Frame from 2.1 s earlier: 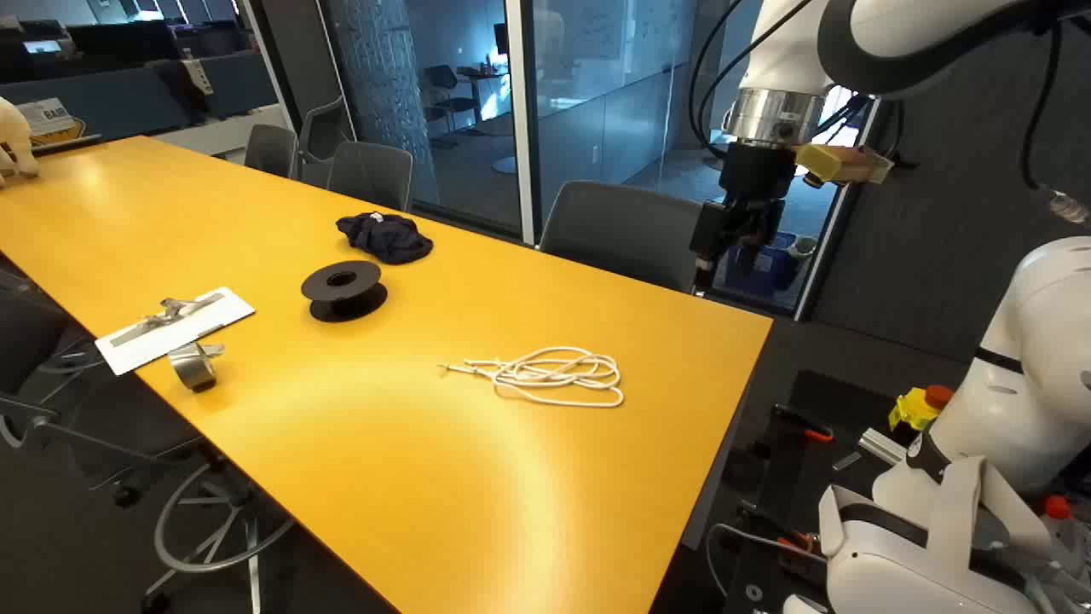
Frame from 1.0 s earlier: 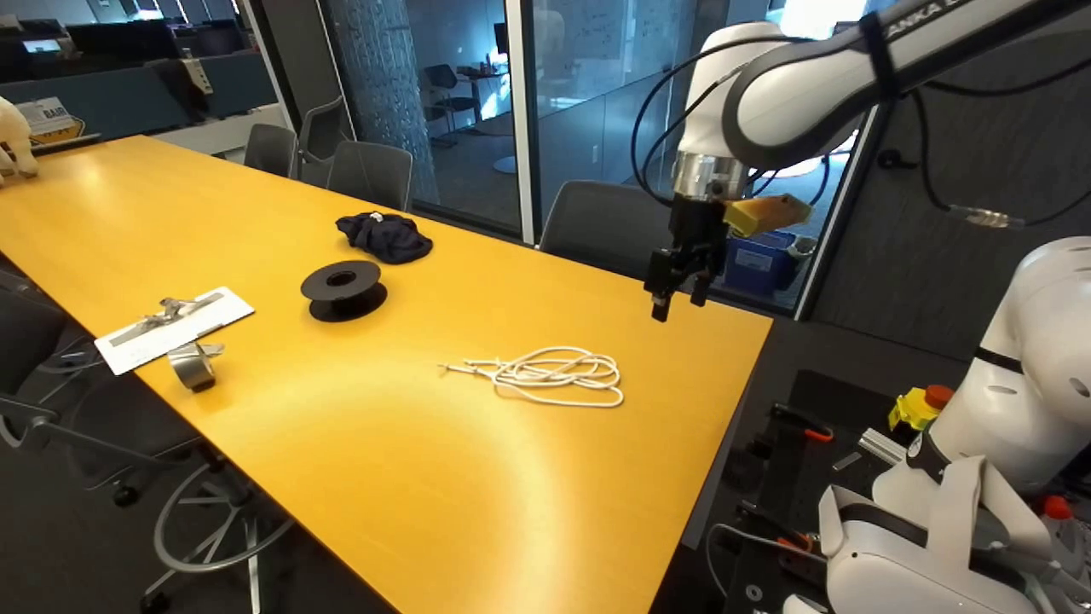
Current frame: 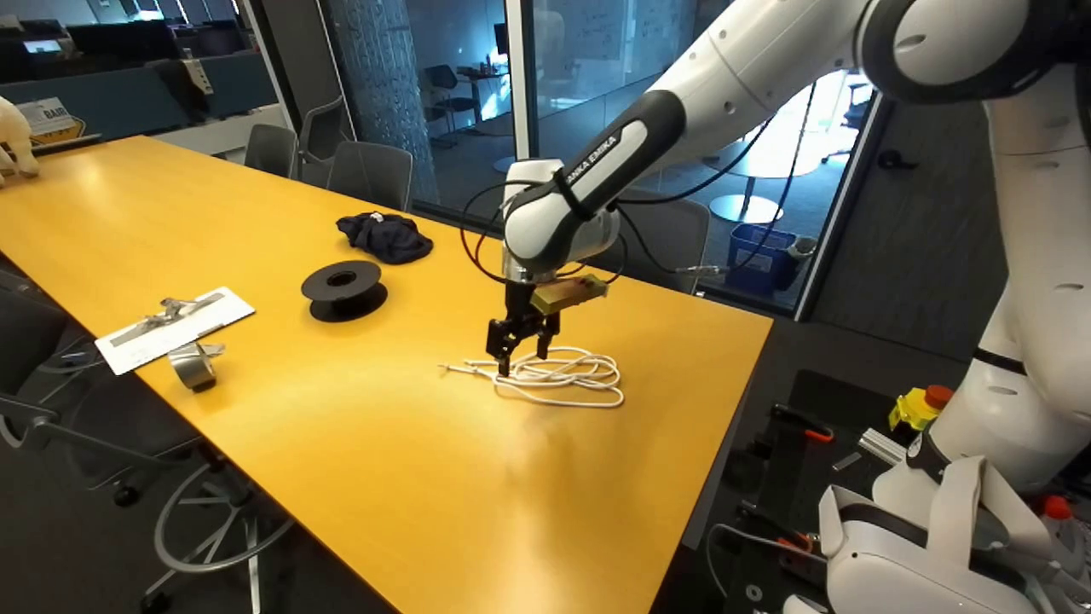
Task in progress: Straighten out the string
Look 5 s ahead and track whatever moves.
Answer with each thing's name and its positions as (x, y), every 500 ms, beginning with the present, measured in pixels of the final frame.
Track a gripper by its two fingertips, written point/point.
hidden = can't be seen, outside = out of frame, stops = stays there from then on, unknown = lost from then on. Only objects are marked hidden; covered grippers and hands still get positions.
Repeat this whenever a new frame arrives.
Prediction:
white string: (549, 375) (549, 375) (549, 375) (549, 375) (549, 375) (549, 375) (549, 376) (549, 377) (547, 374) (542, 365) (534, 347)
gripper: (542, 358)/(508, 375) (503, 389)/(469, 407) (498, 384)/(464, 404) (504, 376)/(471, 397) (510, 385)/(479, 407) (507, 382)/(475, 403) (504, 385)/(480, 401) (496, 392)/(490, 396) (496, 386)/(495, 387) (489, 312)/(488, 313) (514, 231)/(512, 231)

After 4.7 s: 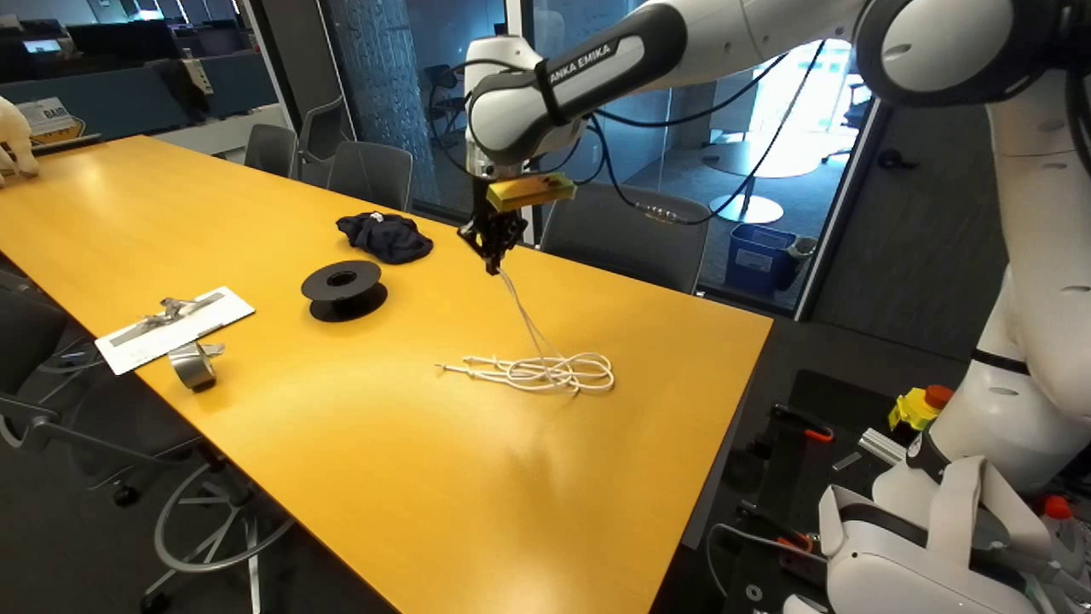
white string: (539, 358) (529, 337) (556, 319) (626, 321) (668, 322) (646, 325) (612, 332) (587, 348) (572, 368) (562, 377) (555, 383)
gripper: (495, 273)/(493, 273) (538, 196)/(536, 197) (621, 136)/(619, 136) (723, 90)/(720, 90) (763, 72)/(761, 71) (644, 111)/(642, 111) (532, 142)/(530, 142) (469, 210)/(467, 209) (444, 290)/(443, 289) (419, 323)/(417, 323) (392, 356)/(391, 356)

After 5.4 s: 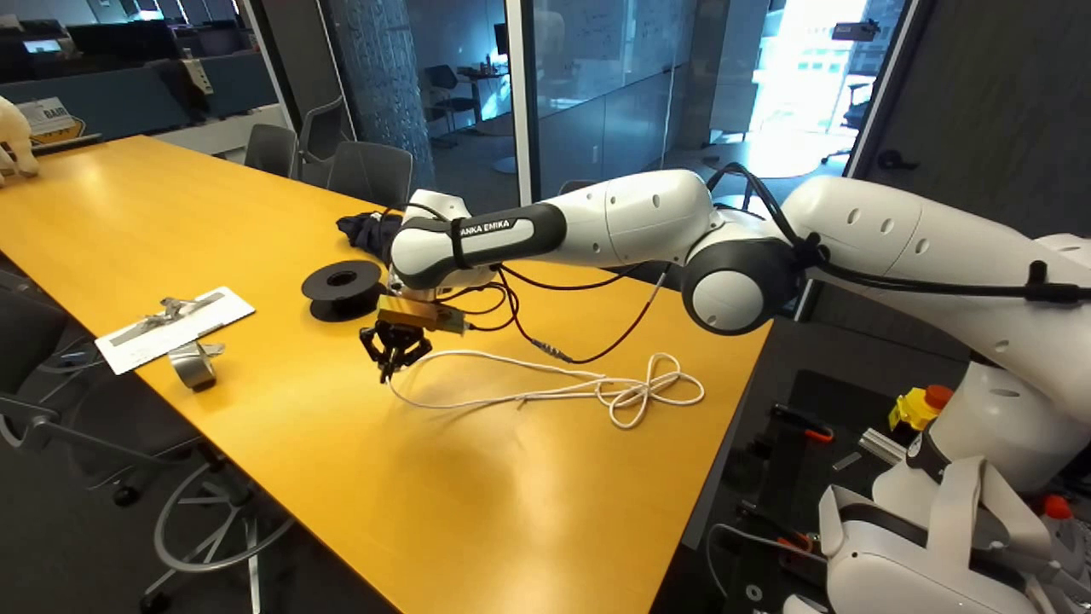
gripper: (388, 382)/(386, 382) (414, 388)/(391, 387) (465, 368)/(420, 372) (503, 320)/(461, 328) (530, 295)/(492, 307) (550, 294)/(512, 307) (571, 299)/(533, 312) (599, 307)/(563, 321) (640, 324)/(603, 340) (693, 347)/(654, 362) (716, 348)/(676, 358)

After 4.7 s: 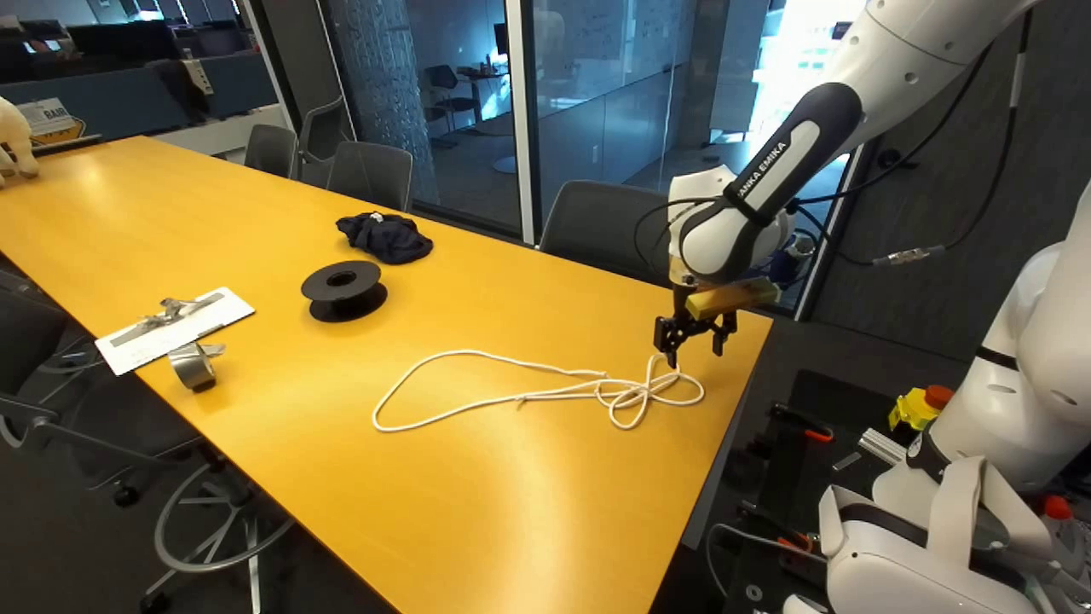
white string: (545, 391) (545, 391) (545, 391) (545, 391) (545, 391) (545, 391) (545, 391) (545, 391) (546, 390) (551, 384) (562, 366)
gripper: (715, 353)/(674, 366) (714, 345)/(673, 355) (707, 352)/(667, 359) (703, 356)/(664, 364) (702, 362)/(665, 372) (700, 361)/(663, 371) (700, 361)/(663, 370) (688, 362)/(664, 369) (676, 365)/(673, 366) (680, 335)/(677, 336) (680, 260)/(677, 260)

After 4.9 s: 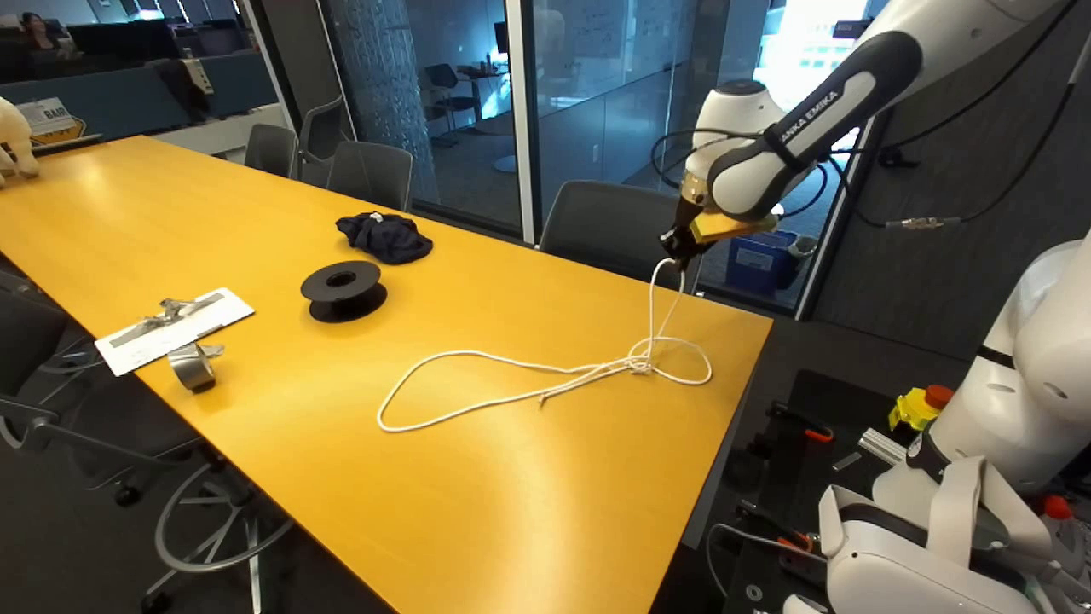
white string: (561, 368) (566, 351) (561, 350) (556, 350) (546, 352) (537, 356) (531, 356) stops
gripper: (681, 270)/(678, 270) (673, 189)/(670, 189) (672, 148)/(669, 149) (654, 171)/(652, 171) (590, 210)/(588, 210) (544, 243)/(542, 243) (518, 250)/(517, 250) (506, 244)/(504, 244) (518, 258)/(517, 257) (531, 256)/(530, 255) (536, 261)/(527, 250)

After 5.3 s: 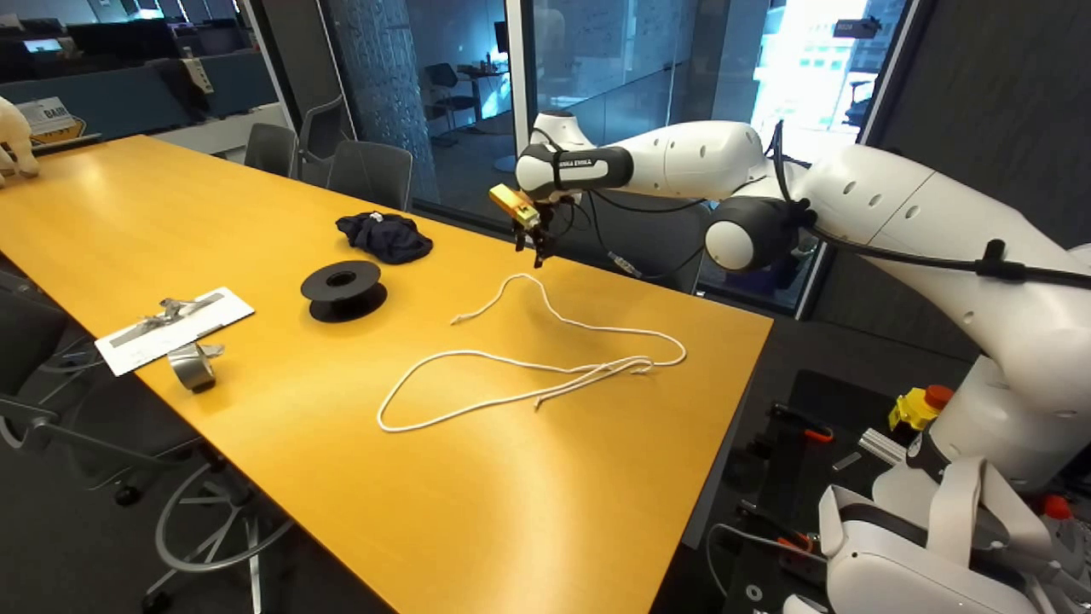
gripper: (539, 266)/(522, 251) (532, 283)/(501, 271) (538, 288)/(500, 284) (578, 276)/(538, 284) (604, 279)/(567, 295) (626, 297)/(596, 320) (644, 339)/(625, 365) (655, 365)/(645, 397) (640, 347)/(626, 379) (630, 334)/(615, 365) (624, 338)/(609, 368)

